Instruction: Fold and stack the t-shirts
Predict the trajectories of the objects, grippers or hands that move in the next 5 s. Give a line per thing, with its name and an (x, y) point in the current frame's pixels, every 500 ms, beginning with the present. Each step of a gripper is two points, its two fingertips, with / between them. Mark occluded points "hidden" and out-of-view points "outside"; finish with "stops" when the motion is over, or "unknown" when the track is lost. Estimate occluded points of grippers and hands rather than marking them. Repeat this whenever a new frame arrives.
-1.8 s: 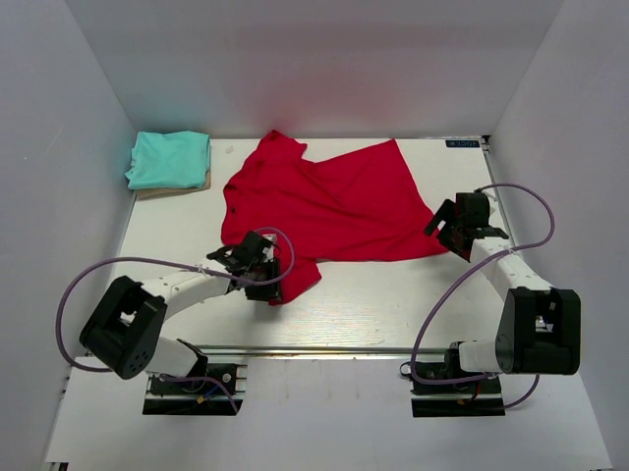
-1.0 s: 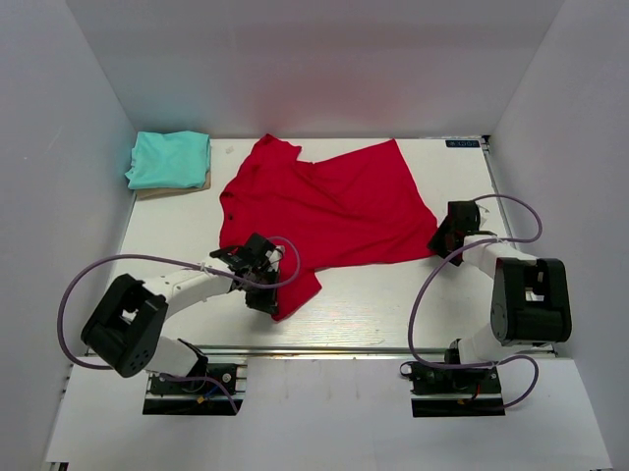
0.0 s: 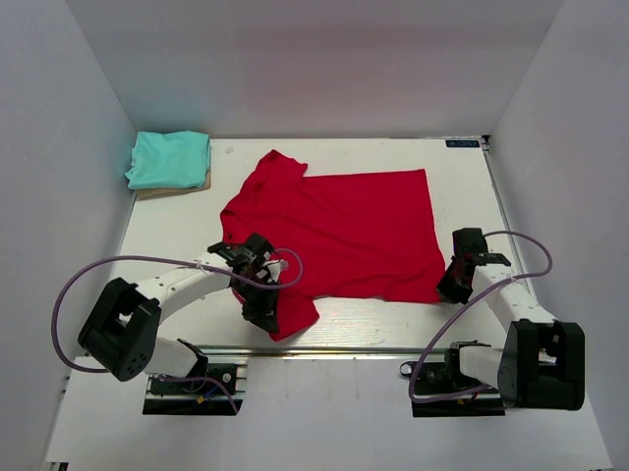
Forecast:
red t-shirt: (326, 239) (329, 239) (330, 230) (329, 220) (328, 217) (327, 215) (326, 214) (326, 214) (327, 222) (325, 246) (324, 250)
robot's left gripper: (278, 334)/(278, 334) (286, 293)/(286, 293) (271, 246)/(271, 246) (264, 212)/(264, 212) (254, 196)/(254, 196) (256, 193)/(257, 193) (241, 185)/(270, 188) (249, 250)/(277, 248) (239, 260)/(267, 254) (223, 300)/(254, 293) (241, 190)/(271, 186)
robot's right gripper: (443, 299)/(443, 299) (443, 280)/(443, 280) (443, 252)/(443, 252) (439, 234)/(439, 234) (441, 226)/(441, 226) (432, 213)/(435, 213) (418, 199)/(446, 207) (401, 233)/(426, 241) (407, 240)/(433, 249) (411, 265)/(438, 276) (412, 200)/(439, 208)

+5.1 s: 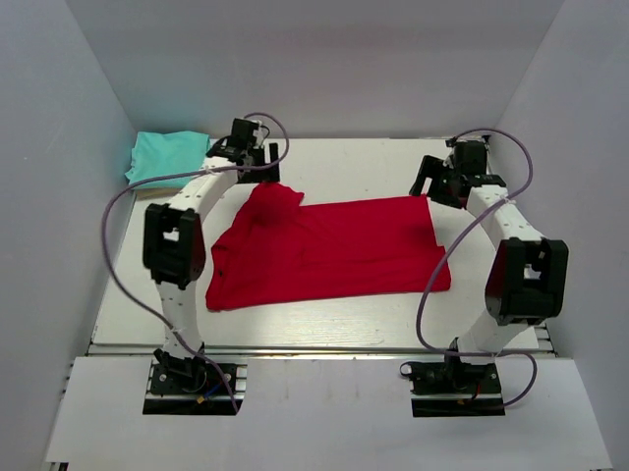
red t-shirt: (324, 250) (324, 250) (324, 249) (324, 248) (325, 250) (328, 253) (330, 259) (330, 264) (327, 269) stops
robot's left gripper: (246, 181)/(275, 180) (250, 178)/(272, 185) (267, 180)/(267, 180) (270, 181)/(270, 181) (266, 193)/(266, 193) (268, 231)/(268, 231) (259, 263)/(259, 263) (245, 272)/(245, 272) (240, 284)/(240, 284) (222, 291)/(253, 282) (255, 263)/(281, 260)
robot's right gripper: (412, 192)/(438, 200) (408, 185)/(434, 192) (410, 185)/(436, 189) (412, 195)/(431, 198) (415, 202)/(415, 202) (415, 199)/(415, 199) (421, 203)/(421, 203) (428, 207)/(428, 207) (426, 231)/(427, 232) (433, 231)/(462, 241) (386, 226)/(410, 229)

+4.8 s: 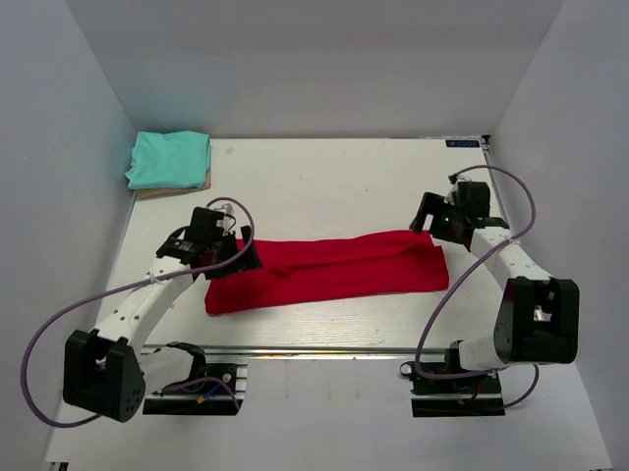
red t-shirt: (326, 271) (329, 272) (333, 273) (336, 274) (346, 270) (352, 252) (349, 219) (334, 225) (325, 230) stops
robot's left gripper: (232, 272)/(261, 266) (268, 266)/(292, 265) (291, 283)/(312, 286) (283, 285)/(308, 290) (265, 282)/(294, 281) (255, 249)/(283, 243) (277, 176)/(300, 171) (297, 155)/(314, 148) (301, 150)/(317, 142) (297, 104)/(320, 104) (275, 147)/(301, 148)
robot's right gripper: (411, 227)/(438, 233) (382, 233)/(405, 236) (392, 240)/(417, 247) (396, 239)/(421, 247) (421, 237)/(449, 246) (418, 238)/(445, 248) (413, 242)/(438, 253) (351, 299)/(372, 299) (352, 321)/(375, 314) (337, 300)/(358, 291) (328, 291)/(349, 279)

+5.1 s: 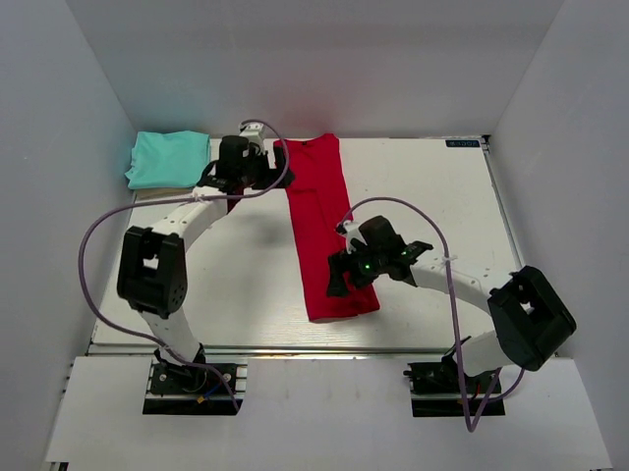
red t-shirt: (325, 230) (323, 231) (323, 231) (323, 231) (323, 231) (323, 231) (321, 219) (318, 208) (317, 200) (316, 194) (316, 193)
robot's left gripper: (267, 176)/(294, 176) (268, 205)/(294, 204) (276, 250)/(302, 251) (286, 305)/(311, 312) (298, 322)/(314, 328) (313, 325)/(313, 325) (307, 300)/(307, 300) (297, 247)/(297, 247) (295, 211)/(295, 211) (293, 205)/(293, 205) (275, 188)/(302, 188)
robot's right gripper: (326, 294)/(346, 282) (327, 315)/(344, 305) (330, 283)/(352, 271) (364, 299)/(393, 296) (363, 309)/(373, 309) (365, 312)/(365, 312) (363, 295)/(363, 295) (354, 242)/(354, 242) (345, 206)/(345, 206) (341, 196)/(341, 196) (329, 184)/(347, 185)

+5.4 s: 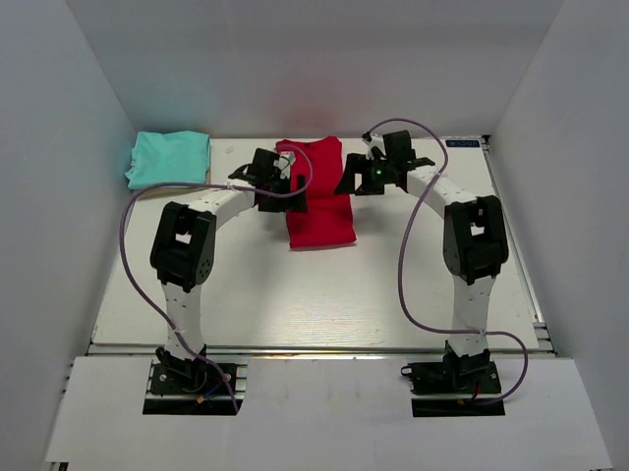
red t-shirt: (316, 193) (316, 193) (316, 192) (316, 192) (316, 192) (316, 193) (318, 210) (322, 230) (323, 231) (324, 228) (323, 226)
robot's left gripper: (281, 210)/(306, 211) (306, 222)/(325, 225) (308, 235)/(326, 238) (297, 210)/(318, 216) (284, 246)/(305, 247) (298, 248)/(298, 248) (293, 264)/(293, 264) (294, 267)/(294, 267) (293, 239)/(293, 239) (288, 205)/(288, 205) (286, 206)/(286, 206)
robot's right gripper: (334, 192)/(354, 193) (316, 193)/(331, 193) (315, 186)/(329, 191) (332, 183)/(350, 183) (345, 235)/(365, 237) (348, 235)/(350, 236) (354, 249)/(354, 249) (365, 265)/(365, 265) (357, 236)/(357, 236) (350, 201)/(350, 201) (344, 198)/(344, 198)

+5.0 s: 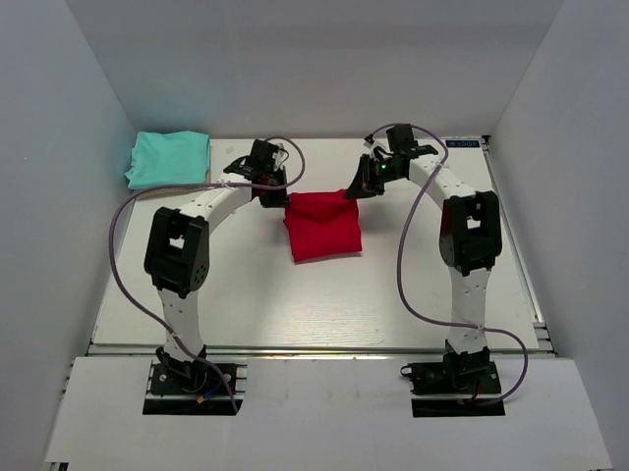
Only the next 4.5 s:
robot's left gripper: (286, 205)/(286, 205) (279, 191)/(305, 187) (290, 191)/(315, 189) (291, 197)/(314, 195) (288, 194)/(311, 193) (272, 211)/(298, 213) (295, 245)/(306, 247) (298, 248)/(298, 248) (293, 261)/(301, 262) (276, 242)/(301, 244)
robot's right gripper: (345, 197)/(345, 197) (337, 184)/(355, 192) (329, 183)/(345, 188) (325, 190)/(338, 199) (334, 186)/(349, 195) (350, 216)/(368, 221) (348, 231)/(362, 234) (352, 235)/(352, 235) (353, 241)/(354, 241) (345, 214)/(362, 214)

